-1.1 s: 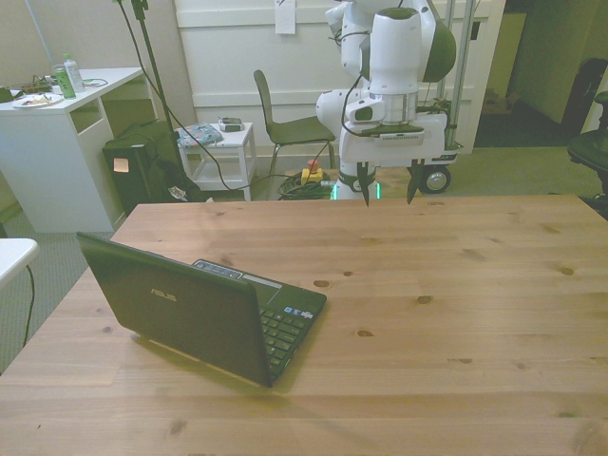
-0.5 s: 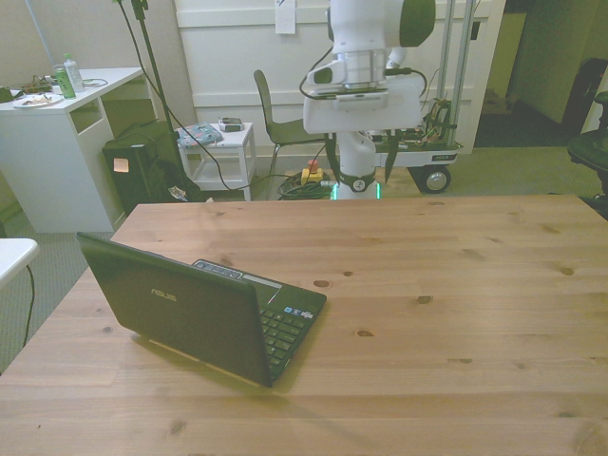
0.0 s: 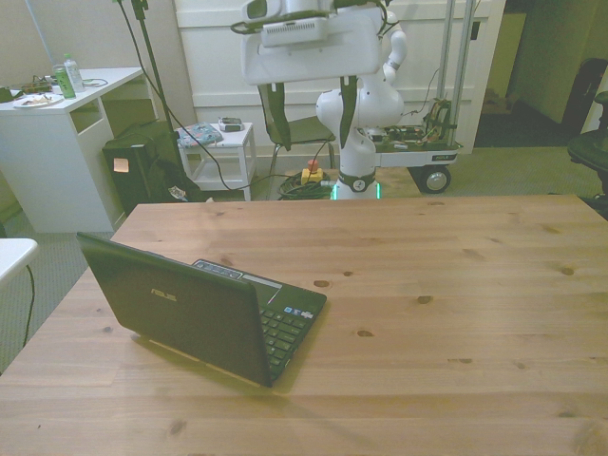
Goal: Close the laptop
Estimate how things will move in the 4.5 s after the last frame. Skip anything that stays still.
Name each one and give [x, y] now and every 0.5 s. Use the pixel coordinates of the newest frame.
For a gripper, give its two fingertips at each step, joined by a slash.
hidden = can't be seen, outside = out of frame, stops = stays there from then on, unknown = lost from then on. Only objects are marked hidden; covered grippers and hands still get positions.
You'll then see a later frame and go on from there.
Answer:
black ASUS laptop: [202, 310] [202, 310] [202, 310] [202, 310] [202, 310] [203, 309] [208, 305] [215, 304] [221, 311] [226, 316]
gripper: [287, 147]/[337, 145] [230, 129]/[283, 127] [161, 167]/[207, 177] [121, 194]/[161, 212] [113, 216]/[146, 234] [130, 260]/[149, 270] [171, 271]/[174, 272] [205, 268]/[205, 268] [237, 284]/[237, 284] [277, 323]/[277, 323]

